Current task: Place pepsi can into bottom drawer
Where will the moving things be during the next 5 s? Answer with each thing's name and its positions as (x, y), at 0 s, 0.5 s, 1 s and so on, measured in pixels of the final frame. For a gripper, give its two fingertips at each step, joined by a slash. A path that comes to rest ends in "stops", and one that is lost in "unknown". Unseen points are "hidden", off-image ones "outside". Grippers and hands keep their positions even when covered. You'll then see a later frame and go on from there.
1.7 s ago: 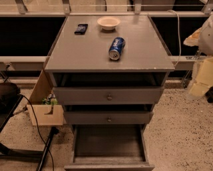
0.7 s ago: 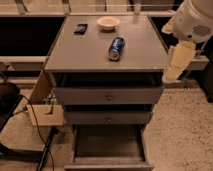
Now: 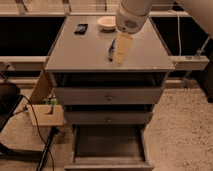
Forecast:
robot gripper with yellow fingers: (116, 65)/(117, 58) (118, 64)/(119, 58) (121, 62)/(122, 55) (125, 59)/(126, 52) (128, 58)/(129, 50) (129, 56)/(130, 48) (129, 55)/(130, 47) (128, 55)/(130, 47) (127, 54)/(129, 46) (124, 55)/(126, 46) (121, 56)/(124, 47)

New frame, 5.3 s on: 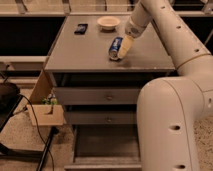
blue pepsi can: (117, 48) (117, 48) (117, 49) (117, 49) (116, 49) (116, 48) (116, 45) (125, 42) (132, 45) (136, 50) (135, 58)
robot gripper with yellow fingers: (120, 57)/(122, 47) (115, 59)/(118, 49) (113, 60)/(116, 50) (113, 59)/(116, 50) (113, 59)/(116, 51) (114, 58)/(116, 51) (114, 56)/(116, 49) (122, 53)/(123, 46) (127, 57)/(128, 50) (128, 62)/(129, 54) (126, 69)/(128, 61)

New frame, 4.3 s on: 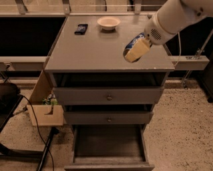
blue pepsi can: (136, 47) (135, 55) (134, 63) (134, 70) (136, 77) (139, 84) (141, 93) (144, 102) (141, 108) (137, 113) (137, 117)
robot gripper with yellow fingers: (128, 60)/(130, 52) (127, 67)/(128, 58) (125, 74)/(127, 65) (125, 80)/(126, 71) (125, 85)/(127, 76) (125, 89)/(128, 81) (127, 96)/(129, 88) (130, 105)/(132, 98) (128, 110)/(130, 104) (126, 114)/(127, 109) (126, 118)/(127, 114)

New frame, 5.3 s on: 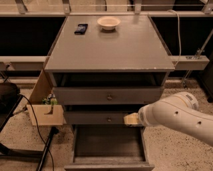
blue pepsi can: (136, 120) (134, 126) (134, 128) (134, 132) (134, 137) (133, 140) (132, 143) (131, 145) (130, 146) (128, 147) (125, 150)
robot gripper with yellow fingers: (126, 121)/(127, 117) (124, 127)/(126, 123) (124, 129)/(126, 125) (124, 133)/(126, 129) (125, 137)/(126, 134) (125, 140)/(126, 137) (124, 143)/(126, 140) (124, 145)/(126, 142) (122, 146)/(124, 143) (119, 147)/(121, 144) (117, 150)/(118, 147)

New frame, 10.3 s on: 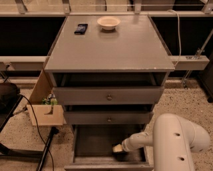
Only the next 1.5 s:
blue pepsi can: (120, 149) (120, 149) (119, 151) (118, 153)

